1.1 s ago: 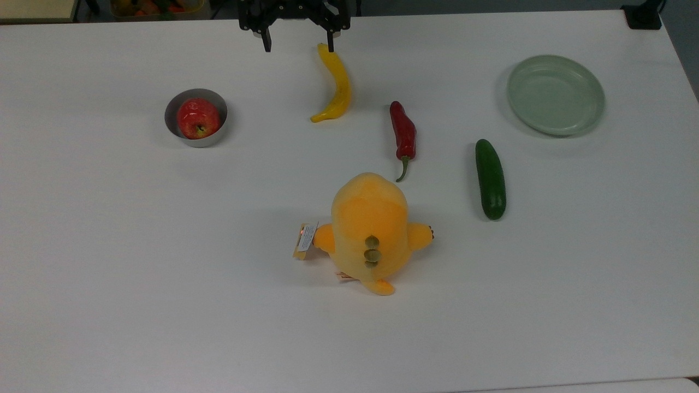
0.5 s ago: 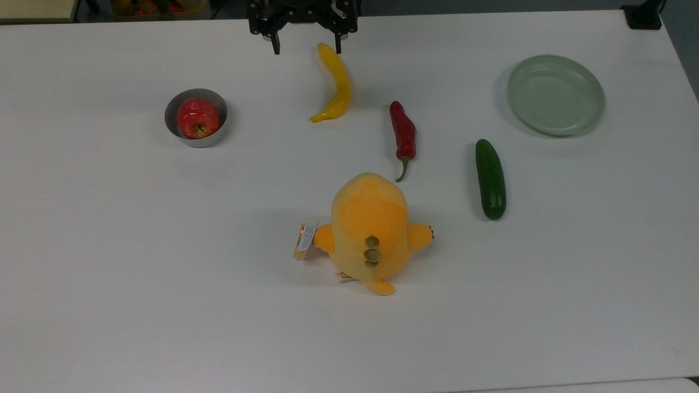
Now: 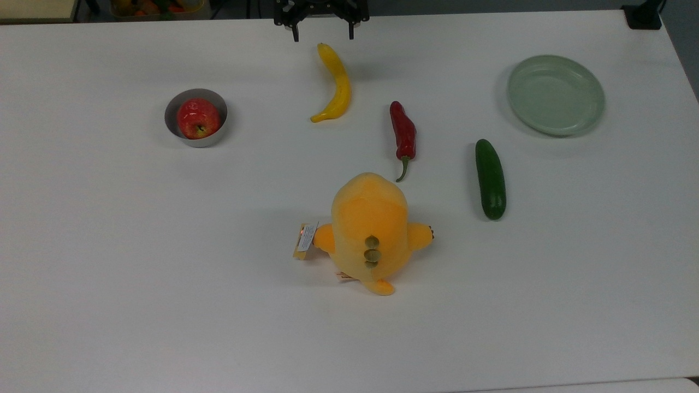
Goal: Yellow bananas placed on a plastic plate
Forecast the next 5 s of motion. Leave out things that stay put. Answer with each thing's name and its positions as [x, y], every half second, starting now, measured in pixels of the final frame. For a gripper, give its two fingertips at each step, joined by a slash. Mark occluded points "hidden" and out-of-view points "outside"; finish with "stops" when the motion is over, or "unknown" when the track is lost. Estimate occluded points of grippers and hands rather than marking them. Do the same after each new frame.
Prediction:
yellow banana: [339, 84] [339, 84] [339, 84] [340, 84] [343, 83] [369, 75] [454, 69] [552, 76] [558, 91] stops
gripper: [298, 40]/[348, 37] [315, 59]/[359, 55] [323, 77]/[365, 73] [334, 80]/[356, 77] [340, 82]/[353, 80] [346, 78]/[359, 76] [482, 47]/[497, 44] [553, 74]/[567, 73] [550, 83]/[577, 81] [552, 75]/[600, 71] [496, 46]/[544, 43]

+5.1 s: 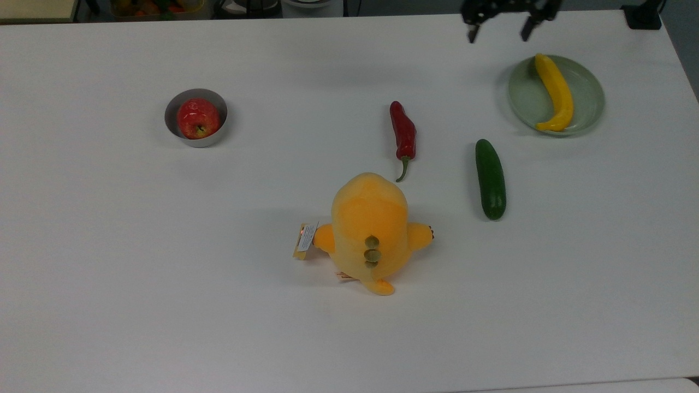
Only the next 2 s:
gripper: [474, 40]/[523, 38] [380, 4]/[434, 10] [294, 4]/[350, 15] [257, 38]/[312, 47] [257, 44]/[311, 53]

